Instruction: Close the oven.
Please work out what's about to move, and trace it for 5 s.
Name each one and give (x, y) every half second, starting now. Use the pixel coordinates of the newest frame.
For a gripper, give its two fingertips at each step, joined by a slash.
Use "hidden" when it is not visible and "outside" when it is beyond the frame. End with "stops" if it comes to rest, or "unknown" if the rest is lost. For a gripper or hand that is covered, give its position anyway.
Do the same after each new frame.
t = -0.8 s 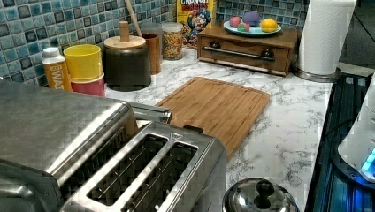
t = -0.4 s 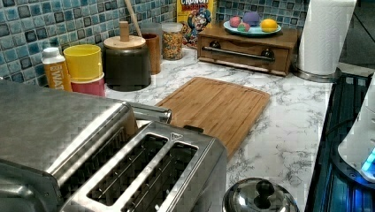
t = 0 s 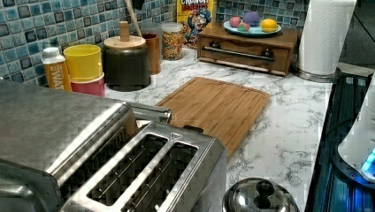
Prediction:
black robot gripper: (138, 9)/(141, 5) (139, 46)/(142, 40) (143, 71)/(146, 64) (136, 92)/(140, 85) (128, 100)/(132, 95) (122, 106)/(126, 101) (120, 111)/(124, 106) (124, 112)/(128, 108) (128, 114)/(131, 110) (124, 113)/(128, 109) (124, 104)/(128, 100)

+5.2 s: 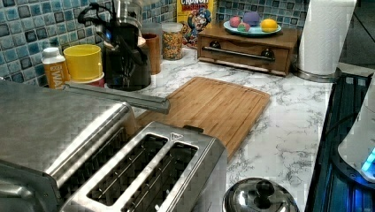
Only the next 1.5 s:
silver toaster oven door: (107, 110) (97, 106) (87, 102) (77, 98)
black robot gripper: (125, 97)/(128, 93) (103, 91)/(107, 88) (82, 86)/(85, 82) (60, 80)/(64, 77)

